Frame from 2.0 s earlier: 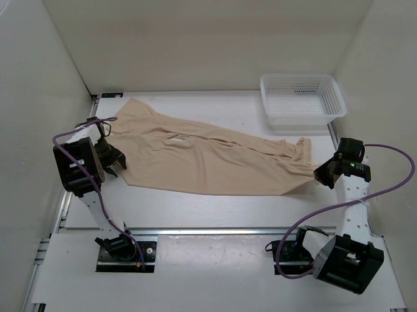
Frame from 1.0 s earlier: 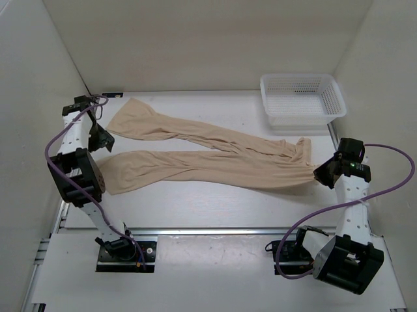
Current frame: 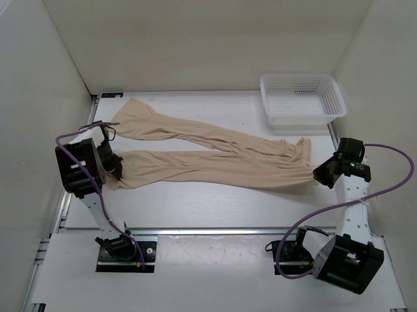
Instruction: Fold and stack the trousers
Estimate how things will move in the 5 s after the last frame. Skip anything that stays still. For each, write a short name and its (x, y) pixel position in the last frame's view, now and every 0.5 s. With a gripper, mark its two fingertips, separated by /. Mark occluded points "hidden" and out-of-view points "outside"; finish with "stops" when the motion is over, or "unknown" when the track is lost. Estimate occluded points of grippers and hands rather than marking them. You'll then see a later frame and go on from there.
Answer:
beige trousers: (199, 154) (201, 146) (205, 147) (205, 147) (205, 147) (205, 146) (199, 141) (203, 148) (204, 168) stops
robot's left gripper: (120, 179)/(120, 179) (113, 123)/(116, 120) (116, 147)/(116, 147) (127, 140)/(131, 137) (127, 143)/(135, 136) (127, 137)/(127, 137) (103, 115)/(103, 115) (81, 148)/(89, 141) (74, 164)/(90, 147) (112, 154)/(127, 145) (138, 135)/(155, 128)
robot's right gripper: (316, 177)/(316, 177) (316, 177)/(316, 177) (316, 177)/(316, 177) (315, 177)/(315, 177) (314, 178)/(314, 178) (314, 177)/(314, 177) (321, 157)/(321, 157) (323, 180)/(323, 180) (319, 176)/(328, 188) (291, 187)/(291, 187) (276, 168)/(282, 172)

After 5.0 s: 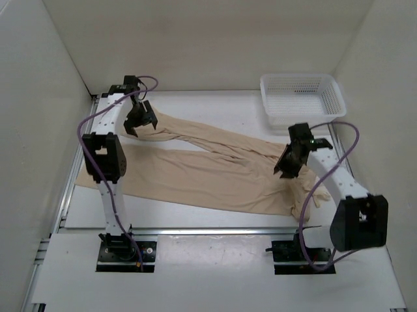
robot's left gripper: (138, 136)/(154, 129) (136, 148)/(151, 140) (123, 145)/(138, 135) (132, 142)/(133, 142) (121, 151)/(121, 151) (111, 136)/(124, 125) (118, 137)/(122, 134) (116, 141)/(116, 141) (99, 151)/(103, 148) (93, 152)/(107, 140) (95, 192)/(107, 179)
robot's right gripper: (276, 173)/(281, 176) (288, 156)/(293, 161) (306, 149)/(315, 161) (312, 163)/(312, 163) (321, 157)/(321, 157) (317, 156)/(317, 156) (317, 156)/(317, 156) (320, 156)/(320, 156) (317, 153)/(325, 159) (310, 130)/(327, 143) (284, 162)/(301, 171)

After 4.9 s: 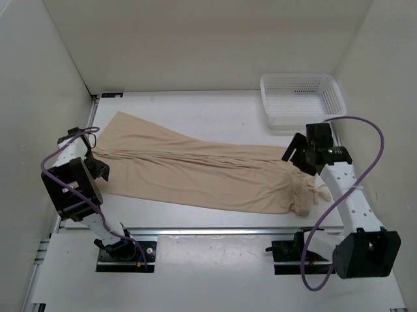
robot's left gripper: (96, 191)/(106, 180) (108, 180)/(122, 165) (116, 174)/(131, 159) (107, 184)/(120, 168) (106, 189)/(119, 172) (93, 194)/(104, 177) (90, 197)/(102, 181) (91, 195)/(99, 183) (88, 191)/(93, 183) (93, 189)/(94, 187) (93, 187)/(93, 187)
robot's right gripper: (284, 159)/(301, 168) (281, 165)/(301, 175) (282, 168)/(302, 177) (285, 165)/(307, 176) (284, 163)/(305, 173) (280, 164)/(298, 172) stops

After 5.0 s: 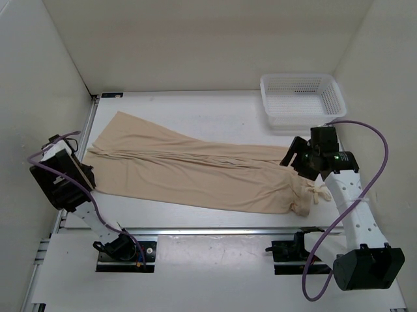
beige trousers: (200, 172) (201, 171) (201, 171) (201, 171) (201, 171) (201, 171) (201, 171) (200, 167) (199, 157) (204, 154) (208, 151)
robot's left gripper: (93, 187)/(93, 187) (91, 179)/(91, 179) (93, 177)/(93, 177) (94, 174)/(94, 174) (94, 174)/(94, 174) (94, 175)/(94, 175) (94, 175)/(94, 175) (94, 175)/(94, 175) (85, 149)/(85, 149) (92, 122)/(92, 122) (99, 117)/(99, 117)
robot's right gripper: (282, 163)/(298, 172) (286, 198)/(298, 212) (287, 195)/(296, 210) (293, 202)/(300, 215) (296, 200)/(302, 212) (295, 202)/(301, 214) (295, 205)/(300, 214) (299, 209)/(299, 209) (316, 187)/(316, 187) (324, 164)/(324, 164) (324, 153)/(324, 153)

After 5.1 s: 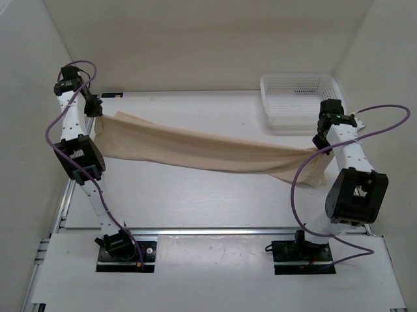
beige trousers: (208, 150) (210, 150) (210, 150) (210, 150) (210, 150) (210, 150) (210, 149) (209, 147) (210, 138) (209, 148) (209, 150)
robot's left gripper: (100, 114)/(100, 114) (109, 110)/(120, 98) (100, 124)/(107, 118) (115, 160)/(131, 147) (129, 153)/(147, 142) (113, 155)/(128, 143) (112, 158)/(126, 146) (117, 149)/(117, 149) (108, 128)/(108, 128) (104, 168)/(118, 155) (91, 153)/(104, 140)
robot's right gripper: (324, 152)/(324, 152) (318, 141)/(331, 153) (310, 160)/(322, 172) (298, 164)/(315, 179) (296, 167)/(313, 182) (294, 171)/(311, 187) (298, 174)/(310, 192) (308, 170)/(308, 170) (321, 143)/(321, 143) (316, 162)/(328, 180) (314, 149)/(327, 167)

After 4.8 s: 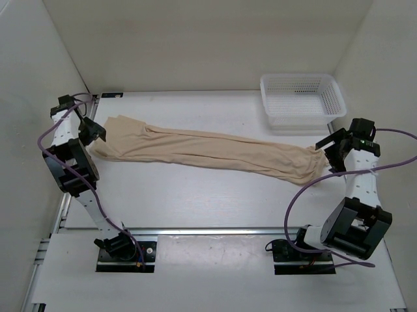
beige trousers: (209, 150) (209, 150) (212, 150) (229, 154) (239, 157) stops
robot's left gripper: (91, 156)/(104, 141) (95, 159)/(105, 148) (102, 147)/(102, 147) (163, 105)/(163, 105) (203, 164)/(219, 166) (179, 146)/(190, 143) (188, 157)/(199, 155) (192, 153)/(195, 153) (193, 153)/(198, 152) (197, 151)/(197, 151) (200, 147)/(200, 147)
robot's right gripper: (318, 150)/(330, 168) (315, 149)/(328, 167) (317, 147)/(330, 165) (315, 147)/(329, 166) (311, 153)/(326, 171) (303, 154)/(319, 169) (301, 155)/(318, 170) stops

